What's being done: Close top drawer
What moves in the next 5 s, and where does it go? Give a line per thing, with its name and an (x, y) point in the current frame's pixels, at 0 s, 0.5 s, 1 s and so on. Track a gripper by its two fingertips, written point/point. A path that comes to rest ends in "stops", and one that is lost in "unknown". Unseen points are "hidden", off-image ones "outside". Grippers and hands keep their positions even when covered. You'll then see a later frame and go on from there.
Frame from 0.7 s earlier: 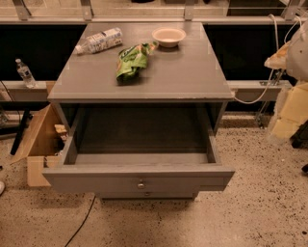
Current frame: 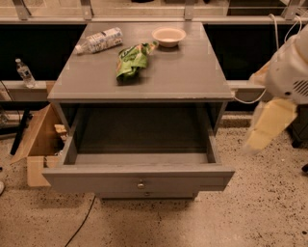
gray top drawer: (140, 148) (140, 148) (140, 148) (140, 148) (140, 148) (140, 148) (140, 148) (140, 145) (141, 142) (141, 141) (141, 138)
robot gripper: (247, 153)/(244, 144) (234, 146)/(234, 137) (221, 139)/(223, 130) (207, 141)/(211, 133) (193, 160)/(197, 153) (179, 177)/(183, 169) (168, 181)/(172, 174) (162, 177)/(166, 171) (163, 172)/(167, 166) (165, 170)/(169, 164) (169, 164)/(172, 158)

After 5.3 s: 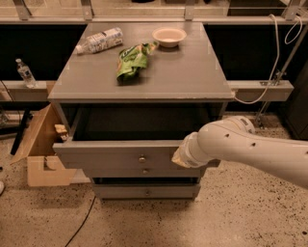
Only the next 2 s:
gray top drawer: (141, 136) (141, 134) (141, 132) (142, 129) (142, 127)
robot gripper: (172, 161)/(175, 154) (174, 156)/(176, 149) (175, 149)/(178, 142) (174, 143)/(177, 136) (176, 135)/(179, 129)

